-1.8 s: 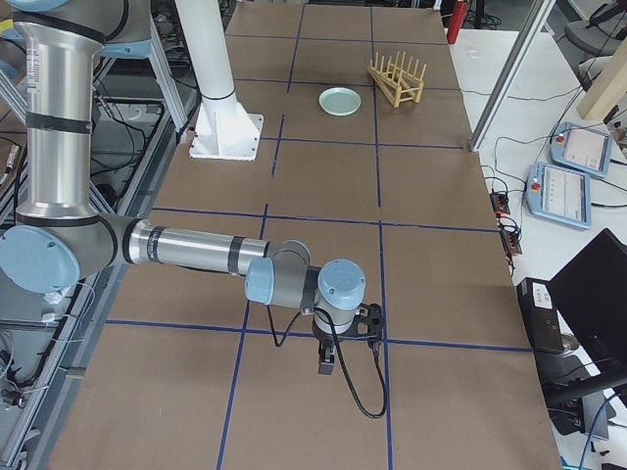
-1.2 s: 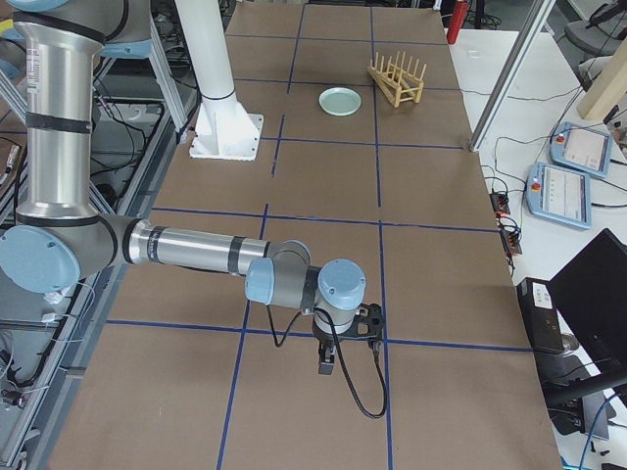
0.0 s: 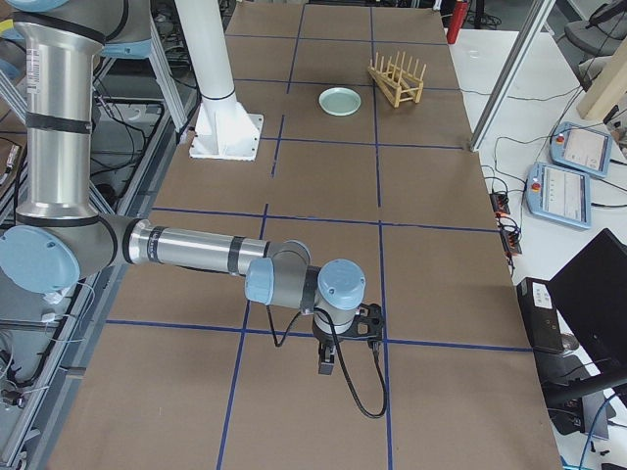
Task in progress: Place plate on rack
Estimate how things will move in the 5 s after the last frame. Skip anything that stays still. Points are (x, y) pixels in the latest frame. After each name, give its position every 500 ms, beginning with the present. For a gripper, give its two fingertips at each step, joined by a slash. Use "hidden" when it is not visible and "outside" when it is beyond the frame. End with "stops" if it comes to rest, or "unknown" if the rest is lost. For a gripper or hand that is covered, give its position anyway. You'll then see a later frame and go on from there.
robot's left gripper: (376, 3)/(374, 12) (378, 18)/(377, 26) (366, 34)/(366, 42) (352, 60)/(353, 70) (347, 84)/(348, 96) (337, 101)/(337, 115) (335, 107)/(336, 121) (335, 110)/(336, 122) (336, 113)/(336, 122) (336, 118)/(336, 119) (336, 111)/(336, 111)

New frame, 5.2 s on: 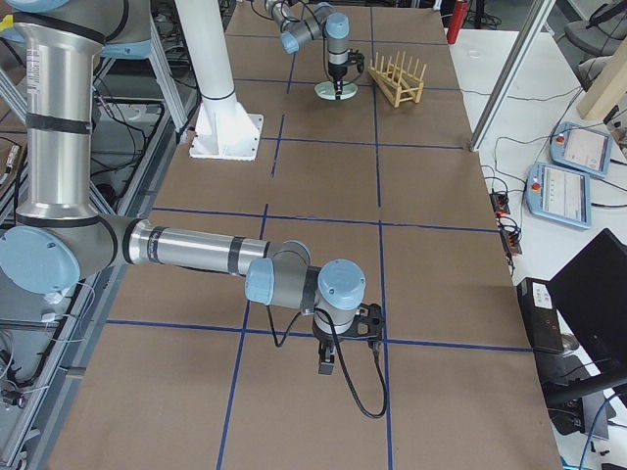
pale green plate: (336, 90) (348, 60) (360, 30) (371, 0) (375, 4) (379, 8) (382, 12) (394, 15) (405, 18) (409, 26) (411, 34)
robot's left gripper: (336, 102)/(336, 103) (348, 77)/(349, 78) (370, 28)/(370, 28) outside outside outside outside outside outside (416, 10)/(416, 10) (414, 22)/(414, 21)

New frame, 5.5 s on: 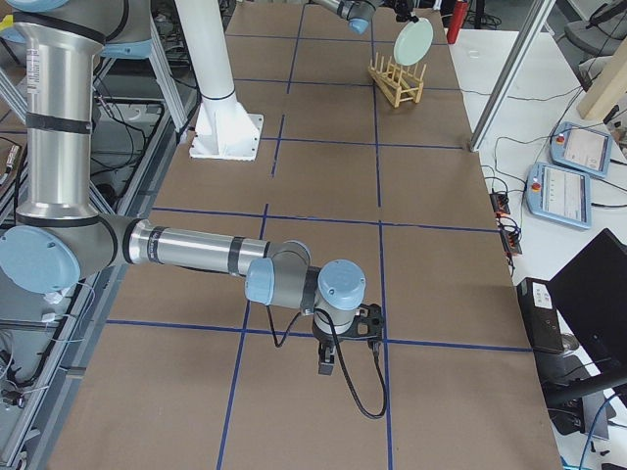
pale green plate: (413, 42) (412, 48) (411, 53) (410, 57) (409, 59) (408, 61) stops
robot's left gripper: (414, 28)/(415, 28) (412, 37)/(413, 37) (411, 42)/(411, 41) (412, 44)/(412, 43) (412, 45)/(412, 44) (410, 48)/(414, 40) (408, 49)/(414, 34) (407, 46)/(411, 36) (401, 30)/(401, 29) (390, 9)/(386, 16) outside/(381, 11)

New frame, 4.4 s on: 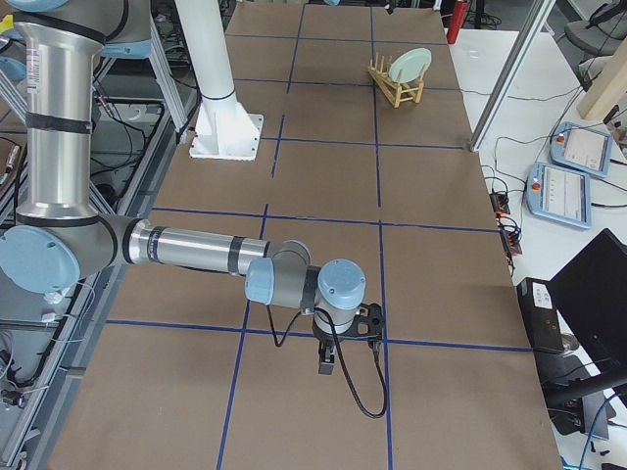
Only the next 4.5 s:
robot's left gripper: (392, 13)/(389, 19) outside/(383, 11) (378, 5)/(373, 16) (367, 7)/(365, 16) (357, 3)/(356, 11) outside/(354, 2) stops

